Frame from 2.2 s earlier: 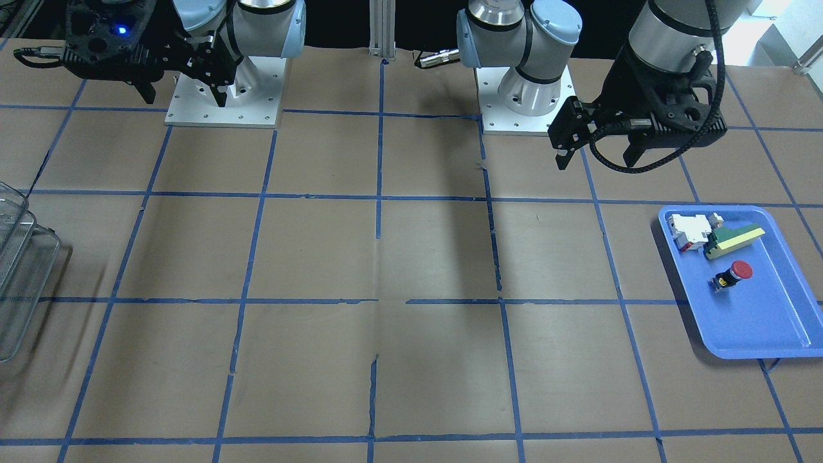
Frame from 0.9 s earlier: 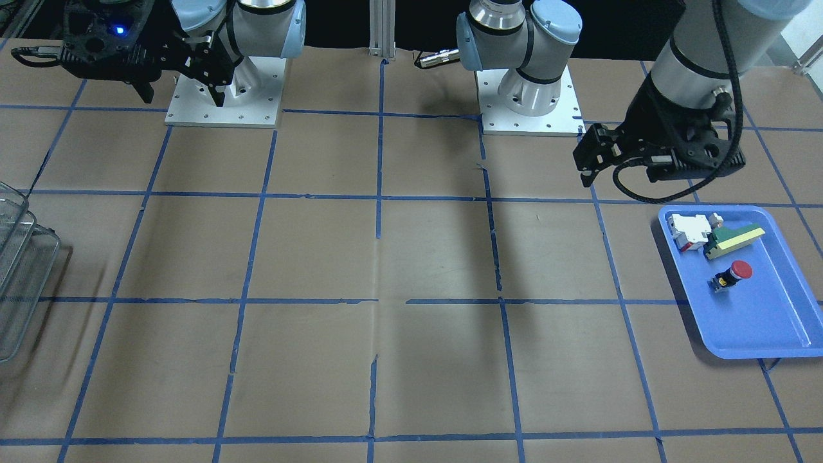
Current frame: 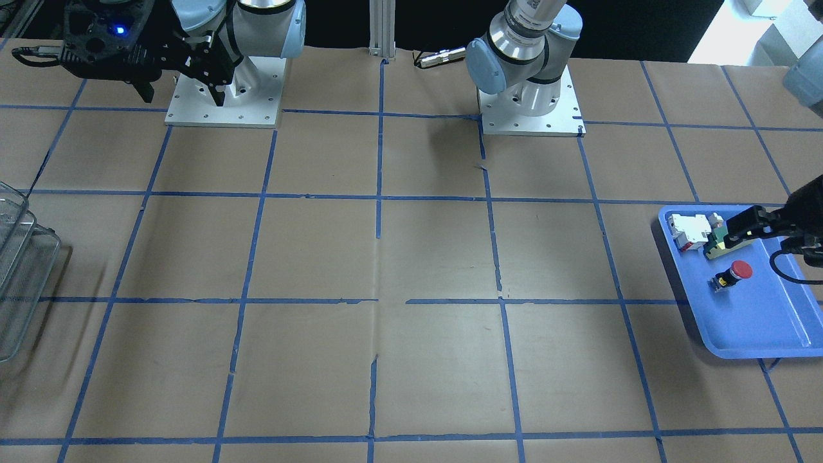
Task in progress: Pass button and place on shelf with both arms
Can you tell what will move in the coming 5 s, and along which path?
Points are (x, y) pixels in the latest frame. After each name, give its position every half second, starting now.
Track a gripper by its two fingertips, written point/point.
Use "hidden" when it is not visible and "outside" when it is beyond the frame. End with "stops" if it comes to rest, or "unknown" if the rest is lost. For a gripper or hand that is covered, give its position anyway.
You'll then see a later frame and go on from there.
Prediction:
red push button: (732, 274) (732, 274) (732, 274) (732, 274) (732, 274) (732, 274) (732, 274) (731, 274) (730, 274) (734, 268) (661, 256)
robot's left gripper: (778, 252)/(726, 247) (810, 290)/(760, 276) (801, 290)/(753, 276) (769, 283)/(725, 270) (759, 287)/(716, 275) (741, 282)/(704, 273) (744, 279)/(708, 271) (744, 277)/(709, 272) (737, 276)/(716, 273) (742, 269)/(724, 267) (669, 259)/(653, 256)
robot's right gripper: (218, 103)/(152, 99) (219, 103)/(154, 99) (219, 104)/(154, 99) (219, 104)/(153, 100) (219, 104)/(153, 100) (219, 106)/(155, 101) (238, 112)/(178, 106) (262, 128)/(213, 120) (261, 139)/(227, 124) (273, 151)/(254, 127) (257, 163)/(253, 132)

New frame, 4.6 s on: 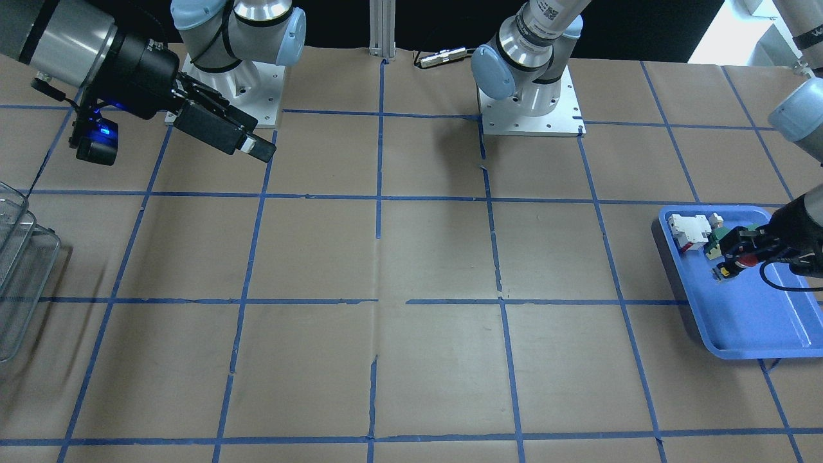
red push button: (734, 266) (642, 253) (550, 240) (465, 226) (426, 198) (389, 172) (372, 160) (365, 154) stops
robot's left gripper: (735, 267)/(718, 265) (645, 257)/(631, 253) (531, 250)/(526, 243) (458, 218)/(460, 209) (399, 176)/(404, 163) (384, 172)/(389, 156) (367, 162)/(371, 142) (359, 156)/(363, 135) stops
robot's right gripper: (271, 155)/(255, 129) (261, 162)/(259, 130) (282, 164)/(287, 128) (285, 183)/(297, 141) (287, 208)/(300, 153) (292, 211)/(304, 154) (321, 199)/(328, 143) (331, 199)/(335, 141) (328, 186)/(331, 128) (334, 178)/(338, 120) (347, 175)/(348, 118)

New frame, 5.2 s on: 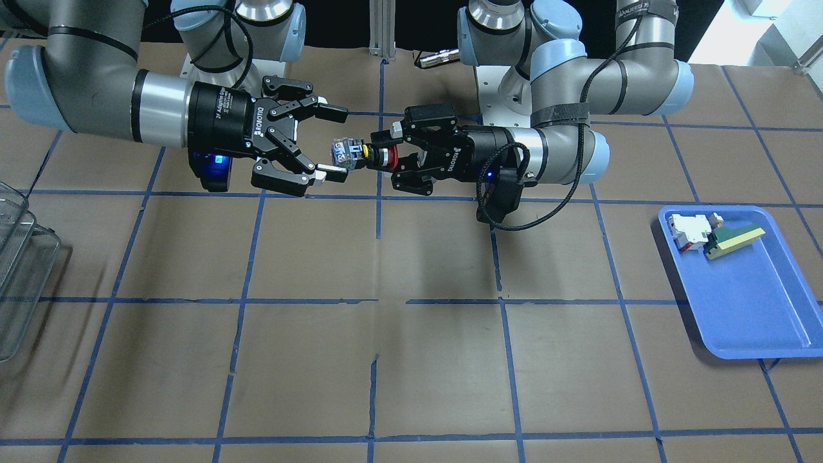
red push button: (365, 154) (365, 151) (360, 153) (354, 156) (347, 159) (269, 169) (189, 178) hidden hidden hidden hidden
robot's left gripper: (359, 157)/(363, 137) (359, 157)/(363, 136) (359, 158)/(363, 137) (359, 165)/(365, 138) (367, 172)/(379, 130) (443, 216)/(443, 186) (549, 251)/(527, 236) (613, 227)/(561, 221) (603, 171)/(542, 169) (628, 156)/(567, 156) (631, 152)/(569, 152)
robot's right gripper: (348, 175)/(348, 119) (354, 167)/(354, 127) (357, 160)/(357, 136) (355, 160)/(356, 138) (339, 170)/(339, 148) (275, 182)/(277, 160) (186, 185)/(182, 170) (67, 174)/(50, 166) outside outside outside

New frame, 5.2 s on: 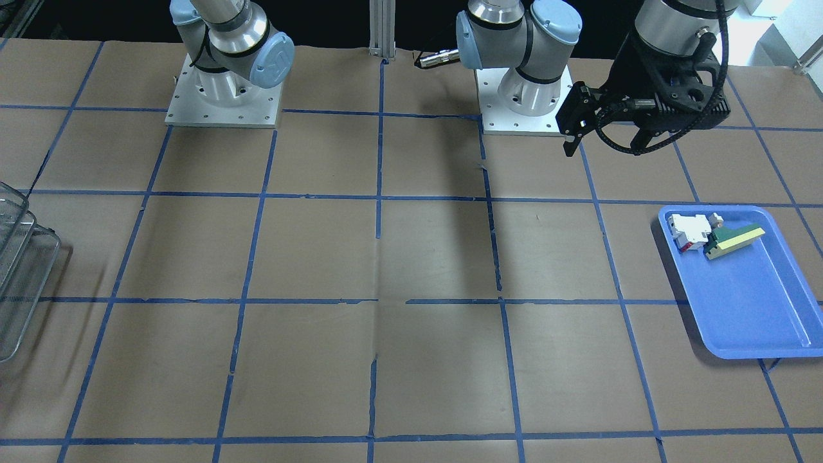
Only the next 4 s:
robot's right gripper: outside outside outside outside outside (133, 145)/(64, 138) (237, 148)/(174, 143) stops

